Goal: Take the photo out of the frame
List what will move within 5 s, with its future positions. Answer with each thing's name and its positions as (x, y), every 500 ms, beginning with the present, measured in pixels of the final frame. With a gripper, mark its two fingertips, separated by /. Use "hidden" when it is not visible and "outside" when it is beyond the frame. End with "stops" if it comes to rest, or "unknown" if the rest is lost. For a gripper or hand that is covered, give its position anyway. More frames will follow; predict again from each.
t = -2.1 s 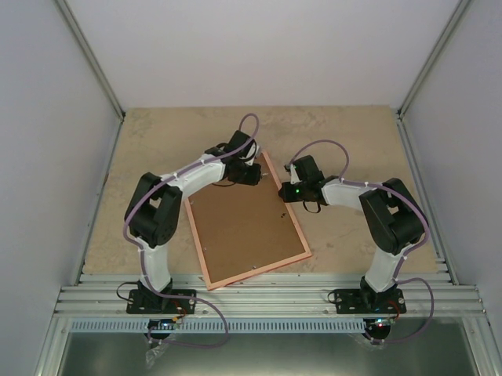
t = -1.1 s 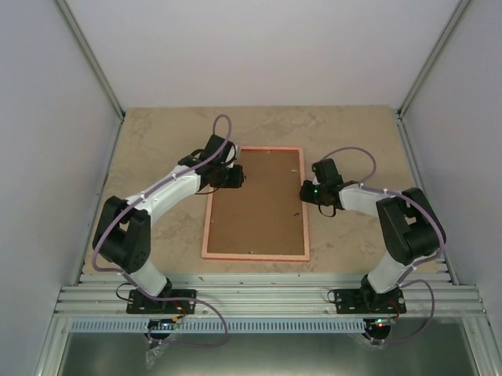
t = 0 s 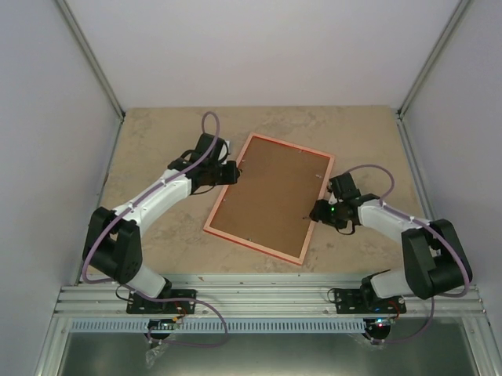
wooden picture frame: (273, 195) (269, 195) (254, 190) (245, 185) (244, 184) (244, 184) (239, 185) (231, 187) (219, 190) (215, 190) (213, 191)
small screwdriver: (234, 162) (229, 160) (222, 159) (218, 160) (218, 161) (217, 162) (219, 164) (223, 165) (231, 166) (239, 165) (248, 165)
robot's left gripper: (235, 174)/(238, 174) (233, 171)/(235, 171) (223, 173)/(226, 172) (219, 173)/(221, 172) (220, 174)/(222, 173) (222, 175)/(225, 174) (223, 177)/(226, 176) (226, 179)/(229, 179) (233, 182)/(236, 181) (241, 181)/(243, 181) (249, 179)/(252, 179)
robot's right gripper: (310, 215)/(325, 220) (296, 228)/(311, 230) (271, 232)/(287, 231) (251, 227)/(266, 222) (287, 169)/(303, 167) (294, 148)/(308, 150) (293, 157)/(306, 159) (287, 177)/(300, 178) (275, 198)/(286, 198) stops

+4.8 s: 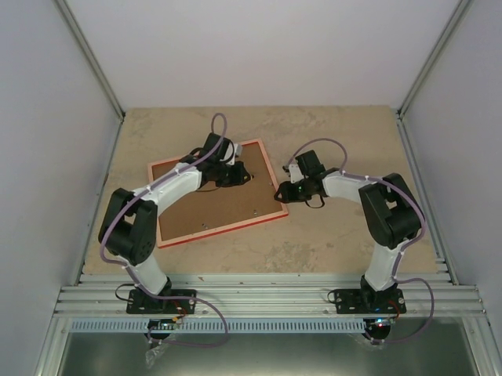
small screwdriver: (246, 164) (252, 167) (254, 168) (256, 168) (258, 170) (260, 173) (265, 178) (262, 176) (259, 174) stops
robot's left gripper: (246, 179)/(249, 178) (252, 181)/(255, 181) (255, 182)/(257, 181) (256, 183)/(259, 183) (258, 185)/(260, 185) (259, 187)/(261, 188) (261, 194)/(263, 195) (260, 193)/(262, 193) (255, 186)/(258, 187) (257, 183)/(260, 183) (258, 183)/(261, 183)

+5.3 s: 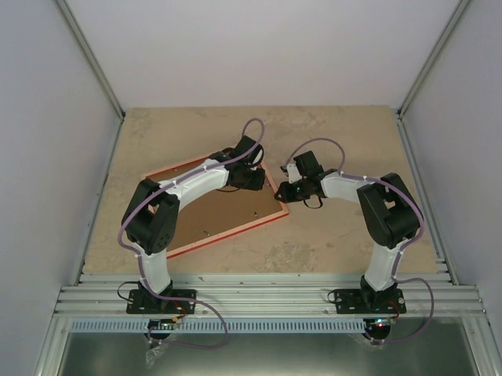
small screwdriver: (261, 172) (262, 172) (263, 174) (267, 176) (269, 179) (272, 183) (269, 182) (265, 177) (264, 175) (261, 173) (257, 174)
robot's left gripper: (257, 183)/(259, 183) (257, 184)/(260, 184) (259, 186)/(261, 186) (259, 188)/(262, 189) (259, 189)/(262, 190) (261, 194)/(264, 195) (257, 195)/(260, 196) (259, 191)/(261, 191) (257, 186)/(260, 186) (255, 187)/(258, 187) (253, 188)/(256, 189)

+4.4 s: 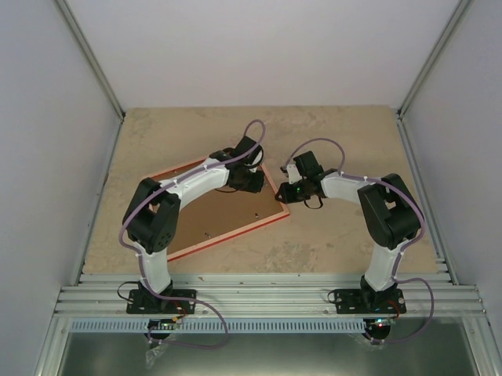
wooden picture frame: (214, 197) (214, 197) (227, 192) (259, 178) (268, 175) (259, 174) (248, 171) (242, 170) (242, 170) (240, 170) (231, 174)
small screwdriver: (261, 173) (258, 175) (248, 169) (234, 165) (232, 164) (233, 163) (229, 162) (222, 164) (218, 168) (219, 169) (222, 169)
robot's left gripper: (255, 186)/(258, 187) (253, 189)/(256, 189) (243, 180)/(246, 180) (232, 176)/(235, 175) (231, 176)/(234, 175) (233, 175)/(236, 174) (233, 174)/(236, 174) (222, 173)/(225, 173) (220, 182)/(223, 182) (221, 183)/(224, 182) (225, 183)/(227, 182)
robot's right gripper: (277, 198)/(281, 197) (277, 197)/(281, 197) (288, 196)/(292, 196) (317, 199)/(321, 200) (319, 209)/(329, 213) (301, 219)/(310, 221) (260, 228)/(270, 226) (272, 194)/(284, 190) (287, 148)/(299, 146) (287, 155)/(298, 154) (286, 169)/(293, 168)

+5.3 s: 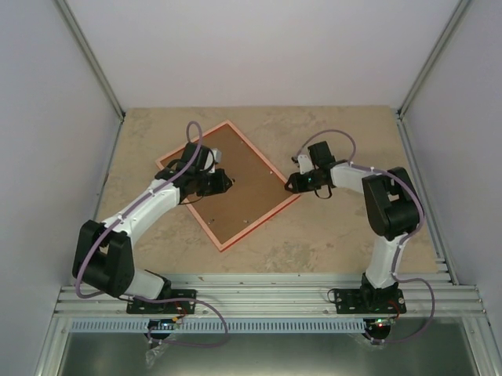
wooden picture frame: (226, 180) (226, 191) (224, 195) stops
small screwdriver: (225, 170) (237, 174) (243, 178) (248, 183) (253, 187) (258, 191) (260, 190) (258, 189) (254, 187) stops
robot's left gripper: (228, 184)/(230, 184) (239, 189)/(242, 189) (245, 194)/(248, 193) (250, 199)/(253, 199) (256, 203)/(258, 203) (258, 208)/(260, 208) (259, 207)/(262, 207) (257, 204)/(260, 203) (255, 202)/(257, 202) stops
robot's right gripper: (286, 188)/(292, 187) (285, 212)/(290, 211) (278, 222)/(289, 221) (274, 207)/(285, 205) (276, 212)/(284, 211) stops

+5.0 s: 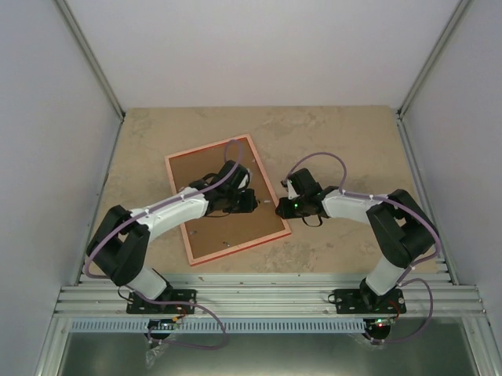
wooden picture frame: (224, 197) (232, 206) (234, 207) (234, 207) (234, 208) (236, 211) (237, 212) (237, 212) (237, 212) (237, 212) (252, 208)
small screwdriver: (252, 190) (242, 179) (239, 178) (244, 172) (249, 168) (254, 169) (256, 167) (254, 167) (252, 167) (249, 167) (241, 165)
robot's left gripper: (253, 205)/(256, 205) (243, 195)/(246, 194) (241, 193)/(244, 193) (245, 187)/(248, 186) (250, 184)/(253, 183) (256, 185)/(258, 184) (259, 183)/(261, 182) (255, 179)/(257, 178) (255, 181)/(257, 180) (252, 184)/(254, 183) (244, 175)/(247, 175)
robot's right gripper: (277, 212)/(282, 211) (286, 222)/(291, 221) (282, 213)/(294, 212) (271, 194)/(282, 193) (275, 191)/(279, 191) (277, 196)/(282, 195) (278, 196)/(282, 196) (278, 197)/(282, 196) (278, 197)/(282, 196) (278, 196)/(283, 196) (294, 198)/(299, 198)

